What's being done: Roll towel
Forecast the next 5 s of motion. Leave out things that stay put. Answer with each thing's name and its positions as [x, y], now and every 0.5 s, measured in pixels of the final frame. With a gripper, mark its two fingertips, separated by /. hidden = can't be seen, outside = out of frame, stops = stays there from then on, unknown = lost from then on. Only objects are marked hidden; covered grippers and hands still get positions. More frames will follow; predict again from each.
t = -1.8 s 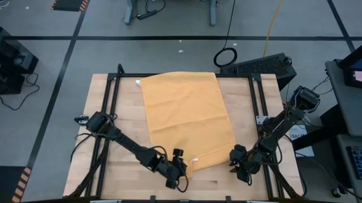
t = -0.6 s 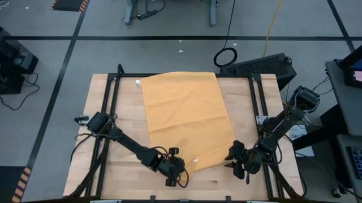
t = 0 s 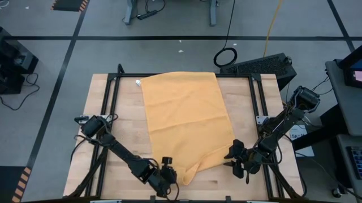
robot's left gripper: [176, 174]/[176, 180] [183, 167]/[182, 173] [185, 164]/[182, 173] [183, 165]/[180, 173] [180, 172]/[180, 172] [179, 170]/[179, 170] [177, 171]/[177, 174] [173, 180]/[173, 180] [177, 176]/[177, 176] [183, 169]/[183, 169] [183, 172]/[183, 172]
robot's right gripper: [224, 164]/[224, 159] [224, 164]/[224, 159] [224, 164]/[224, 159] [223, 164]/[224, 158] [223, 163]/[224, 158] [221, 161]/[222, 156] [216, 159]/[216, 154] [217, 161]/[217, 155] [211, 160]/[211, 155] [200, 165]/[201, 159] [203, 173]/[203, 166]

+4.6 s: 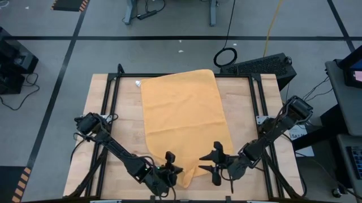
yellow-orange towel: [186, 123] [186, 124] [186, 124] [186, 124] [186, 124] [186, 125] [186, 125] [189, 128] [191, 131] [193, 135] [194, 135]
robot's right gripper: [199, 166]/[200, 160] [202, 172]/[203, 166] [199, 175]/[200, 169] [221, 159]/[223, 153] [222, 165]/[223, 160] [233, 184]/[233, 178] [231, 155]/[233, 151] [237, 178]/[237, 175] [238, 180]/[238, 177] [232, 173]/[233, 170] [219, 127]/[221, 124]

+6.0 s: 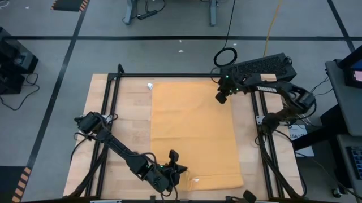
robot's right gripper: [220, 91]/[220, 91] [218, 88]/[218, 88] [221, 88]/[221, 88] [211, 133]/[211, 133] [227, 163]/[227, 163] [241, 177]/[241, 177] [245, 185]/[246, 181] [240, 187]/[241, 184] [242, 190]/[243, 188] [235, 185]/[237, 179] [236, 185]/[239, 179]

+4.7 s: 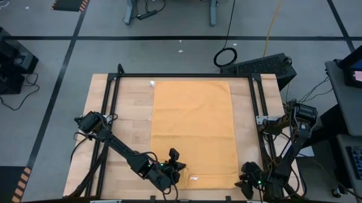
yellow-orange towel: [195, 134] [195, 134] [195, 135] [196, 138] [197, 141] [197, 142] [198, 142] [198, 142] stops
robot's left gripper: [186, 165]/[186, 165] [186, 165]/[186, 165] [184, 169]/[184, 169] [179, 179]/[179, 179] [178, 182]/[178, 183] [177, 184]/[177, 185] [177, 183]/[177, 184] [179, 181]/[179, 182] [179, 179]/[179, 180] [172, 175]/[171, 182] [164, 118]/[168, 124]
robot's right gripper: [235, 184]/[237, 179] [235, 185]/[237, 179] [237, 193]/[237, 193] outside/[245, 202] [241, 201]/[241, 196] outside [227, 185]/[227, 180] [202, 135]/[204, 131] [196, 125]/[196, 124] [199, 127]/[199, 127] [205, 124]/[205, 124]

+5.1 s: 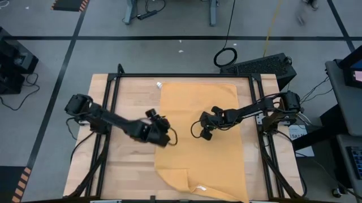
robot's left gripper: [166, 116]/[169, 122] [166, 103]/[169, 108] [171, 101]/[174, 106] [164, 94]/[167, 98] [169, 93]/[172, 98] [178, 122]/[180, 129] [174, 133]/[175, 139] [165, 107]/[169, 112] [175, 116]/[178, 121] [178, 147]/[178, 155] [178, 155]/[178, 166]
robot's right gripper: [206, 124]/[206, 124] [208, 115]/[208, 115] [219, 106]/[219, 106] [221, 102]/[221, 102] [219, 99]/[219, 99] [213, 114]/[213, 114] [212, 120]/[212, 120] [219, 117]/[219, 117] [212, 125]/[212, 125] [207, 137]/[208, 136] [207, 139]/[207, 137]

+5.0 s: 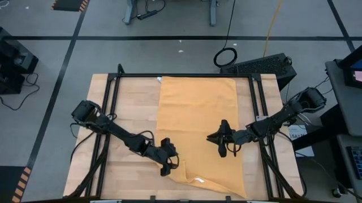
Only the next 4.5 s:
robot's left gripper: [178, 155]/[178, 166] [170, 160]/[170, 166] [172, 164]/[172, 164] [185, 159]/[185, 159] [192, 157]/[192, 157] [196, 159]/[196, 159] [198, 147]/[198, 148] stops
robot's right gripper: [207, 139]/[207, 137] [207, 139]/[207, 137] [207, 139]/[207, 137] [210, 151]/[210, 149] [219, 163]/[219, 161] [220, 157]/[220, 155] [218, 156]/[219, 150] [214, 154]/[215, 145] [211, 150]/[212, 147] [210, 152]/[210, 151]

